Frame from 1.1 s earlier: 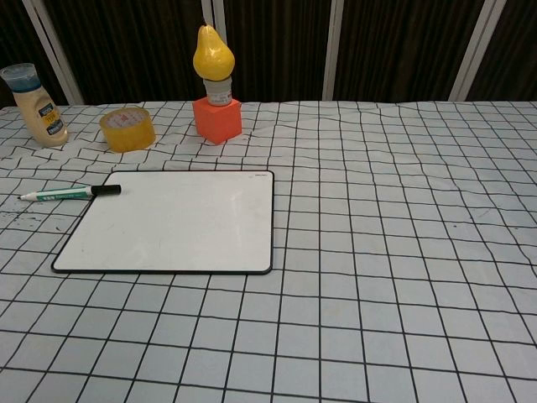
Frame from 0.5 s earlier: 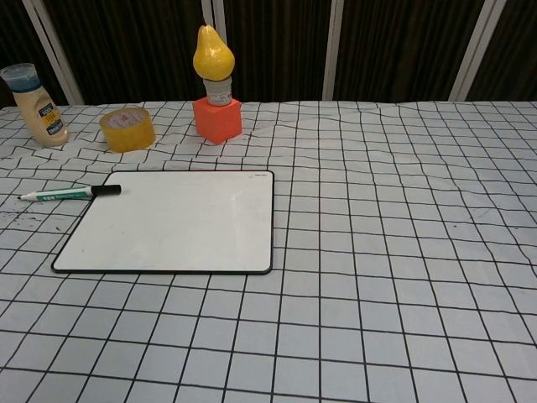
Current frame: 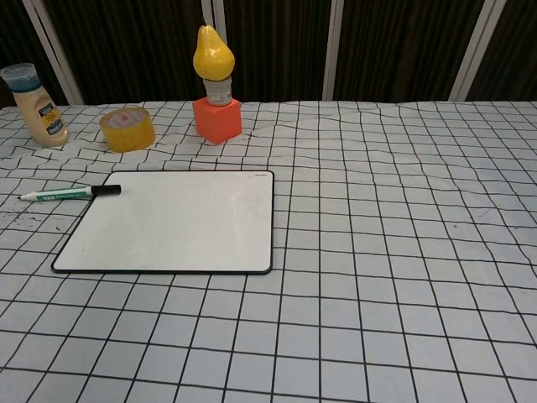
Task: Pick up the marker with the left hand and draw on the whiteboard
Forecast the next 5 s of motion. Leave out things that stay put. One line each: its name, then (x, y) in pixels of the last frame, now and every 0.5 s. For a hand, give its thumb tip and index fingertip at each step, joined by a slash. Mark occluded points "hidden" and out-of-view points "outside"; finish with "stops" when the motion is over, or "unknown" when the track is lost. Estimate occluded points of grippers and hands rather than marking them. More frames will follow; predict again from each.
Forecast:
green and white marker with black cap: (71, 193) (71, 193) (71, 193) (71, 193) (83, 186) (129, 165) (196, 166) (215, 181) (209, 182) (179, 160) (177, 146)
left robot hand: outside (22, 165)/(26, 142) (66, 191)/(71, 173) (74, 203)/(76, 184) (90, 194)/(90, 179) (134, 174)/(133, 157) (200, 174)/(197, 157) (220, 190)/(216, 173) (214, 192)/(211, 175) (183, 170)/(180, 153) (181, 156)/(178, 140)

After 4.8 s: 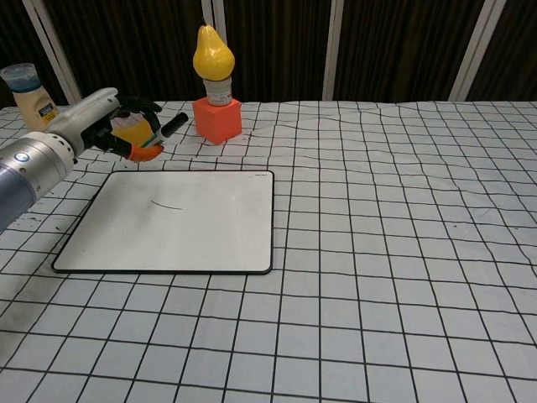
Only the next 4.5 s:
green and white marker with black cap: (157, 138) (207, 159) (231, 173) (235, 177) (231, 184) (207, 195) (179, 185) (140, 139) (83, 169) (52, 191)
left robot hand: (161, 149)/(158, 132) (211, 168)/(208, 151) (236, 181)/(232, 165) (240, 185)/(237, 169) (236, 192)/(233, 177) (213, 203)/(210, 188) (185, 194)/(181, 176) (146, 150)/(144, 131) (89, 179)/(91, 164) (60, 201)/(60, 184)

